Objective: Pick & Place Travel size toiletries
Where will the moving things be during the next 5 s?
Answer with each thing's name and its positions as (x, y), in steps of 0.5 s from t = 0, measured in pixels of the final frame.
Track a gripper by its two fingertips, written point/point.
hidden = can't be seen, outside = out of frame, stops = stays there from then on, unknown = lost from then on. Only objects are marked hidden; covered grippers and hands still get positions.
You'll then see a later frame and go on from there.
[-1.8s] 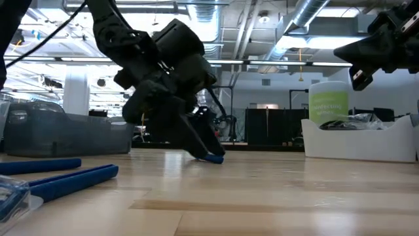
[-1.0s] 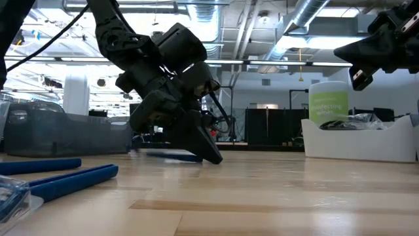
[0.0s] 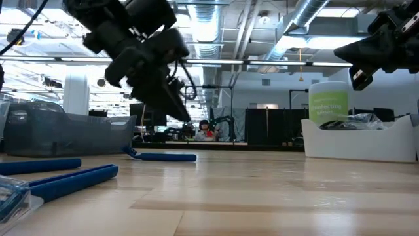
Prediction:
blue disposable razor: (160, 155) (160, 155) (161, 155) (180, 140) (186, 64) (139, 45) hidden hidden hidden hidden hidden
robot's left gripper: (191, 119)/(185, 117) (185, 146)/(178, 146) (182, 164)/(180, 165) (207, 143)/(207, 143) (212, 61)/(212, 60) (165, 41)/(166, 41) (112, 108)/(113, 108) (101, 130)/(103, 130) (117, 112)/(122, 104) (117, 52)/(114, 26) (90, 65)/(89, 47)

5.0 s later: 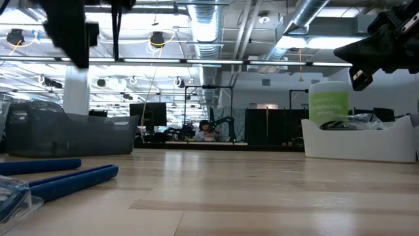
blue disposable razor: (34, 167) (34, 167) (34, 167) (34, 167) (39, 160) (50, 146) (64, 127) hidden hidden hidden hidden
robot's left gripper: (90, 65)/(89, 47) (73, 126)/(77, 119) (62, 153)/(65, 151) (58, 171)/(61, 173) (69, 170)/(70, 170) (147, 90)/(148, 89) (126, 73)/(127, 73) (99, 109)/(104, 109) (138, 72)/(143, 55) outside (85, 35)/outside

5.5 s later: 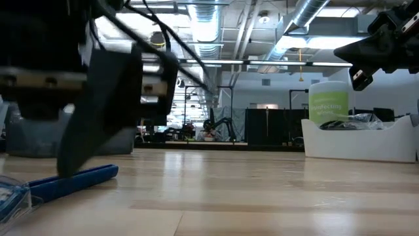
blue disposable razor: (50, 190) (22, 185) (21, 186) (27, 188) (31, 190) (31, 190) (33, 181) (38, 158) (43, 135) (56, 109) (81, 78)
robot's left gripper: (65, 147)/outside (16, 190)/outside outside (82, 103)/(82, 103) (167, 12)/(166, 11) (63, 22)/outside (56, 136)/outside (59, 200)/(19, 209) (60, 199)/(54, 200) (149, 44)/(148, 42) (144, 35)/(144, 35)

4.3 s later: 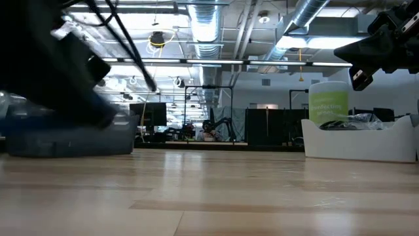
blue disposable razor: (46, 121) (71, 90) (86, 76) (71, 106) hidden hidden hidden hidden hidden hidden hidden
robot's left gripper: (102, 124)/(100, 123) (163, 9)/(163, 7) (116, 82)/(117, 82) (103, 107)/(106, 106) (128, 37)/(130, 28) outside outside outside outside outside outside

